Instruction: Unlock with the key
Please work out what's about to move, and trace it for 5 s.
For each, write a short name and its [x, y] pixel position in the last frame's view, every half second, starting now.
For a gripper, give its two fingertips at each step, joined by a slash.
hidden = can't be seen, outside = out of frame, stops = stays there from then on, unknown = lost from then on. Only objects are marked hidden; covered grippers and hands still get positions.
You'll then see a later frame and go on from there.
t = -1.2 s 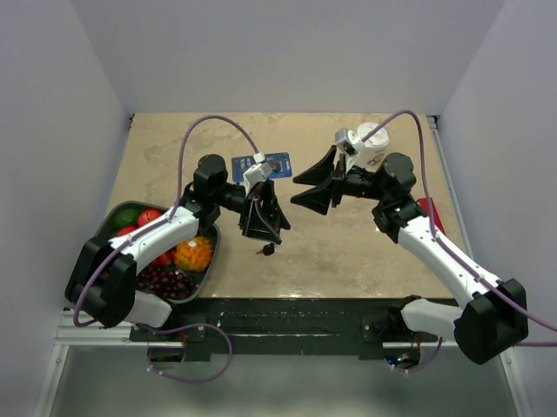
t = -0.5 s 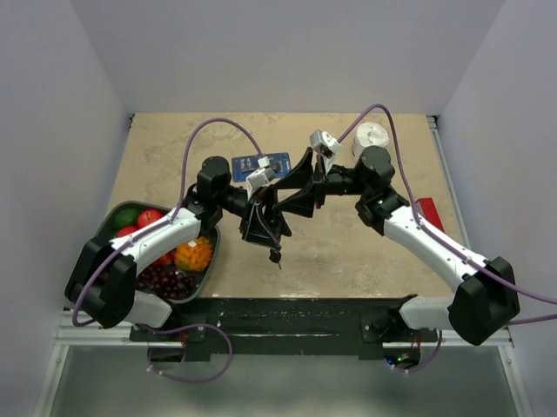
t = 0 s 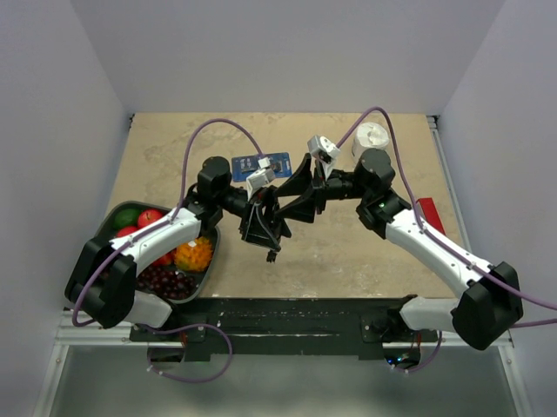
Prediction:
black padlock: [273, 222] [273, 222] [273, 222] [272, 222] [275, 214] [277, 210] [278, 224] [283, 224] [287, 220] stops
bunch of black-headed keys: [272, 253] [272, 253] [274, 254] [275, 256] [276, 245] [266, 234] [263, 251] [267, 253] [270, 248] [274, 246] [276, 242]
robot's left gripper: [290, 235]/[281, 247] [290, 235]/[281, 247] [290, 235]/[281, 247] [289, 237]/[279, 249] [288, 224]/[285, 236] [276, 213]/[285, 223] [268, 233]/[282, 242] [270, 233]/[285, 241] [271, 226]/[289, 235] [270, 205]/[293, 220] [253, 182]/[276, 194]
robot's right gripper: [275, 213]/[273, 194] [275, 215]/[272, 198] [273, 217]/[271, 203] [272, 209]/[272, 207] [279, 200]/[279, 198] [291, 199]/[292, 198] [291, 218]/[293, 217] [296, 219]/[298, 218] [301, 214]/[302, 214] [303, 212]/[304, 212] [301, 205]/[303, 205]

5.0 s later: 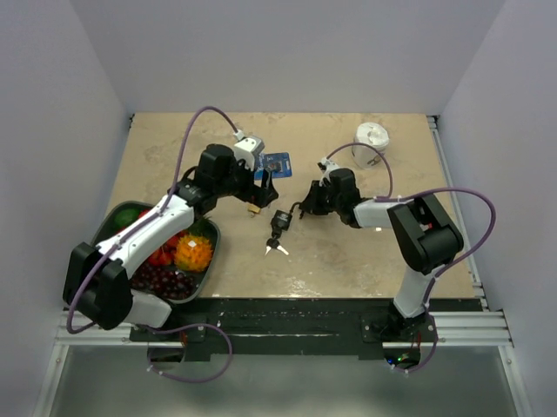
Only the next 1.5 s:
robot's left gripper: [254, 183]/[277, 195] [242, 181]/[267, 192] [218, 176]/[243, 180] [183, 168]/[211, 168]
robot's right gripper: [302, 206]/[303, 206] [299, 203]/[310, 202] [313, 191]/[325, 191] [354, 156]/[371, 157]

